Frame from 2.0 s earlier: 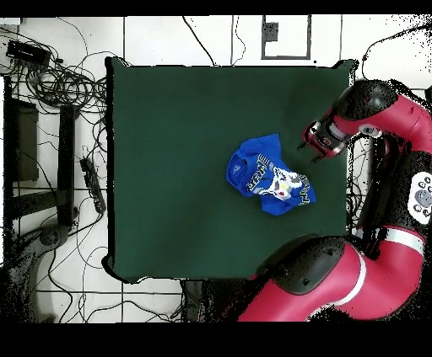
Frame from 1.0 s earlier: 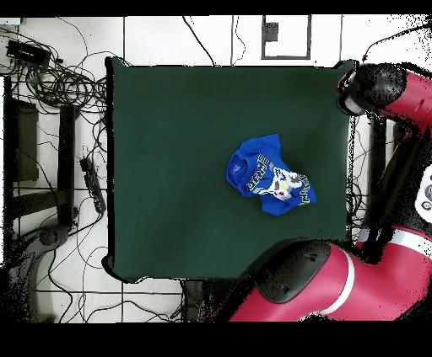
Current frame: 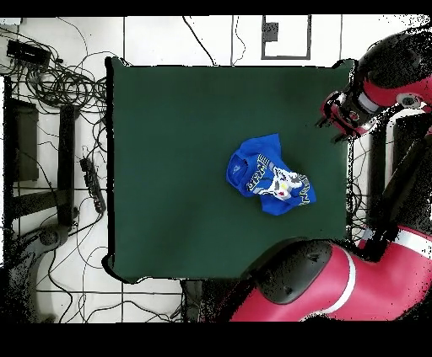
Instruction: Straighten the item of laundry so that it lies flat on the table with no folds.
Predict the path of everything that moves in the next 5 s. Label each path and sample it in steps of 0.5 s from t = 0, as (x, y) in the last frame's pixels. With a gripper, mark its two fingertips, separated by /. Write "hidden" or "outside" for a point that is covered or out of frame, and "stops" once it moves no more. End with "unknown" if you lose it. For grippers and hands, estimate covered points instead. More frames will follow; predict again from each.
gripper: (324, 126)/(336, 137) (313, 125)/(324, 136) (301, 120)/(311, 131) (289, 120)/(298, 130) (269, 140)/(277, 150) (262, 153)/(271, 163) (262, 152)/(270, 162) (267, 145)/(274, 155) (294, 145)/(302, 155) (324, 153)/(331, 164) (325, 163)/(333, 173)

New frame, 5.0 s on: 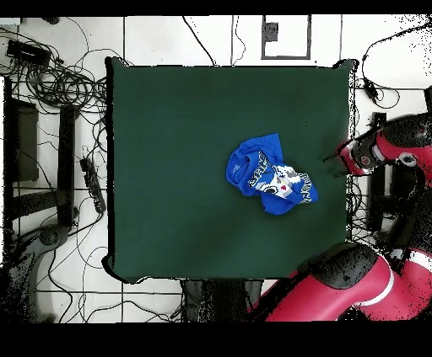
blue printed T-shirt: (270, 174) (270, 174) (270, 174) (269, 174) (269, 174) (268, 174) (267, 173) (277, 167) (305, 140) (318, 118) (319, 113)
gripper: (325, 163)/(333, 173) (313, 169)/(321, 178) (306, 172)/(313, 182) (300, 171)/(307, 180) (297, 168)/(305, 178) (291, 169)/(297, 177) (294, 172)/(294, 172) (321, 143)/(321, 143) (371, 100)/(371, 100) (378, 67)/(379, 70) (385, 104)/(386, 117)

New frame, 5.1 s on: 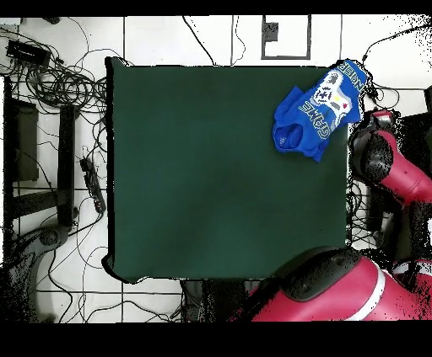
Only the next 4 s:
gripper: (387, 111)/(387, 123) (381, 108)/(383, 121) (358, 91)/(364, 104) (350, 76)/(357, 91) (356, 79)/(362, 94) (345, 87)/(352, 103) (315, 76)/(322, 94) (312, 75)/(318, 93) (315, 83)/(321, 100)

